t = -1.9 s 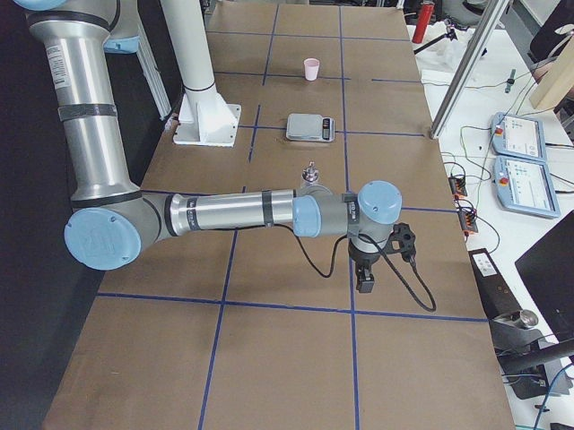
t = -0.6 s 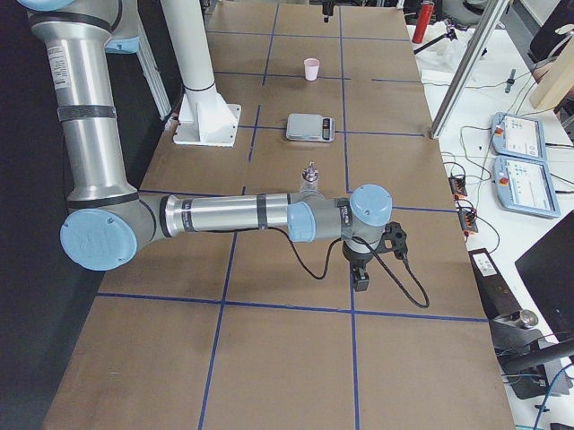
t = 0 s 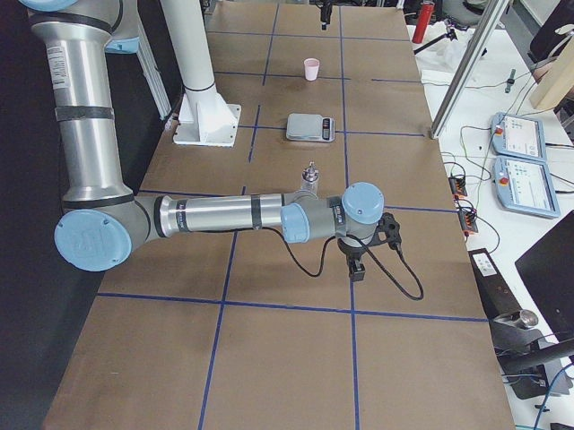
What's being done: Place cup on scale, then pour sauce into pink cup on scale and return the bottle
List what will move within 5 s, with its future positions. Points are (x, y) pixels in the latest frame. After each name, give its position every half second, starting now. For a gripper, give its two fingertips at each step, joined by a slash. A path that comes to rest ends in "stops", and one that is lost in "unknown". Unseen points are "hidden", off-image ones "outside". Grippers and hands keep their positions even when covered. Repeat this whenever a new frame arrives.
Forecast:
pink cup: (311, 69) (311, 69) (311, 69) (311, 69) (312, 69) (314, 68) (325, 75) (319, 93) (313, 104) (309, 113) (309, 115)
robot's left gripper: (327, 29)/(323, 34) (323, 41)/(322, 46) (319, 52)/(318, 59) (315, 58)/(314, 65) (314, 62)/(312, 68) (313, 66)/(313, 67) (329, 68)/(329, 68) (317, 91)/(317, 91) (310, 102)/(310, 102) (308, 109)/(308, 110) (307, 108)/(308, 111)
robot's right gripper: (345, 245)/(353, 274) (345, 238)/(351, 268) (347, 236)/(353, 265) (347, 236)/(353, 266) (347, 236)/(353, 265) (348, 234)/(355, 263) (350, 229)/(356, 258) (348, 213)/(355, 241) (347, 209)/(353, 236) (345, 210)/(351, 237) (342, 211)/(348, 238)

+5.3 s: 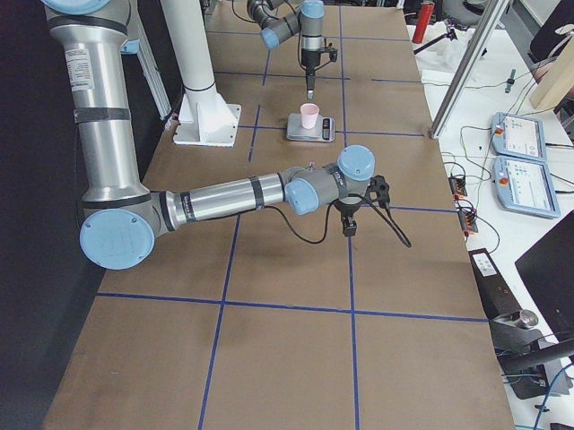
robot's left gripper: (309, 98)/(310, 103) (317, 80)/(318, 83) (318, 75)/(319, 79) (319, 71)/(320, 73) (320, 68)/(322, 71) (320, 66)/(321, 69) (321, 65)/(323, 67) (325, 62)/(326, 65) stops
robot's right gripper: (340, 205)/(346, 231) (335, 166)/(337, 190) (314, 140)/(314, 163) (300, 139)/(299, 159) (291, 160)/(289, 181) (291, 166)/(290, 186) (289, 167)/(289, 186) (294, 168)/(293, 187) (295, 174)/(294, 193) (297, 178)/(296, 197) (302, 180)/(301, 198)

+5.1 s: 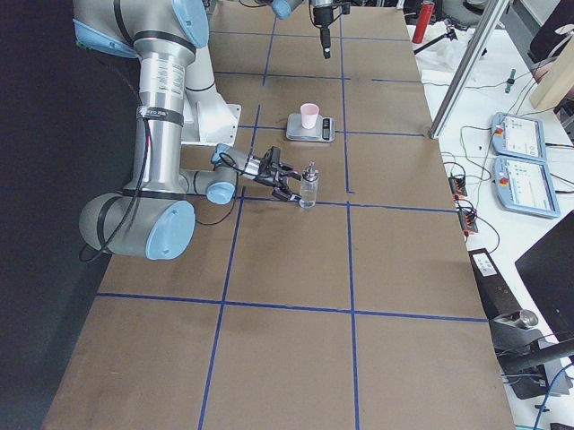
clear glass sauce bottle: (309, 187) (309, 187) (309, 187) (311, 183) (315, 178) (319, 169) (322, 155) (326, 142) (327, 136) (327, 132) (327, 131)
robot's left gripper: (326, 60)/(328, 62) (326, 59)/(327, 62) (326, 59)/(327, 62) (326, 59)/(327, 61) (326, 59)/(327, 61) (326, 57)/(328, 59) (329, 53)/(331, 55) (334, 44)/(335, 47) (339, 34)/(339, 38) stops
robot's right gripper: (303, 180)/(302, 199) (308, 181)/(306, 199) (310, 184)/(310, 202) (312, 184)/(312, 201) (318, 183)/(319, 196) (325, 170)/(327, 181) (329, 158)/(332, 165) (330, 150)/(334, 153) (332, 145)/(338, 141) (330, 144)/(336, 136) (329, 139)/(335, 129)

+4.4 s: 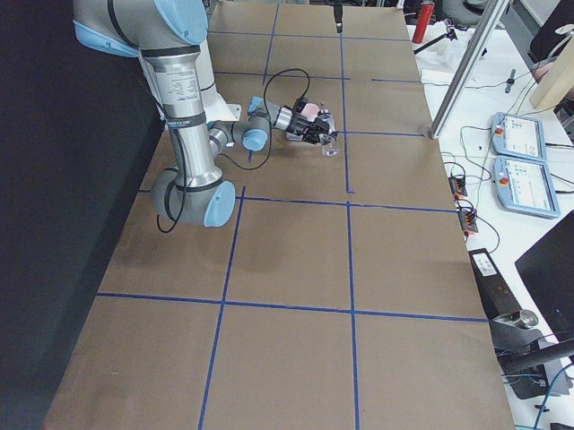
clear glass sauce bottle: (327, 133) (327, 131) (326, 129) (326, 127) (326, 124) (326, 121) (326, 124) (323, 125) (320, 126) (318, 131) (320, 155)
robot's right gripper: (331, 144)/(337, 137) (329, 139)/(335, 129) (328, 138)/(334, 127) (330, 134)/(335, 121) (331, 133)/(336, 118) (331, 130)/(336, 116) (331, 131)/(336, 117) (327, 133)/(331, 123) (323, 130)/(327, 131) (322, 135)/(324, 144) (328, 162)/(328, 174)

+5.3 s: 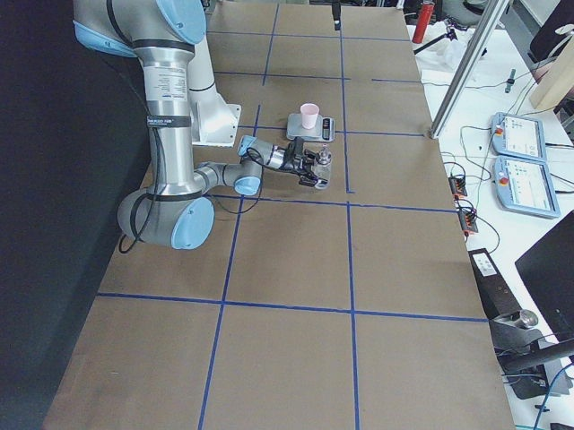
clear glass sauce bottle: (322, 168) (322, 173) (322, 177) stops
robot's left gripper: (338, 31)/(337, 34) (338, 29)/(337, 32) (338, 28)/(337, 31) (338, 28)/(337, 31) (338, 28)/(337, 31) (338, 28)/(337, 31) (338, 28)/(337, 31) (336, 29)/(336, 32) (337, 28)/(334, 33) (341, 18)/(336, 24) (342, 2)/(335, 10)
robot's right gripper: (329, 169)/(328, 182) (328, 177)/(327, 190) (328, 180)/(326, 193) (328, 181)/(326, 194) (326, 178)/(324, 197) (319, 175)/(317, 193) (305, 176)/(304, 195) (288, 198)/(288, 218) (282, 216)/(285, 236) (293, 234)/(297, 256) (306, 250)/(313, 275)

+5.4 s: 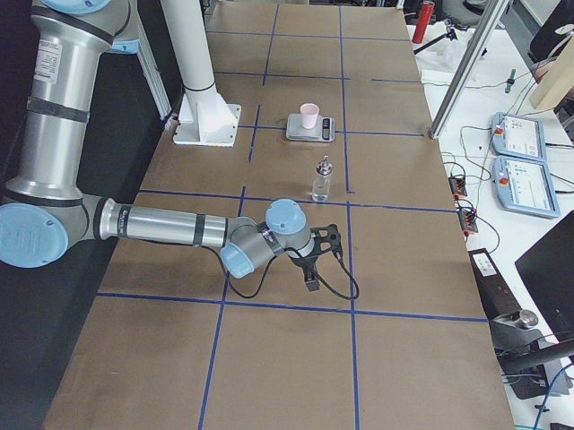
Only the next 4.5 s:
robot's left gripper: outside/(331, 7) outside/(328, 6) (328, 3)/(326, 9) (333, 3)/(330, 9) (333, 4)/(331, 10) (335, 3)/(333, 9) (338, 1)/(336, 8) (338, 3)/(335, 9) outside outside
robot's right gripper: (312, 257)/(317, 285) (322, 257)/(328, 286) (323, 265)/(327, 295) (321, 271)/(324, 301) (321, 271)/(324, 300) (321, 267)/(325, 297) (322, 265)/(326, 295) stops

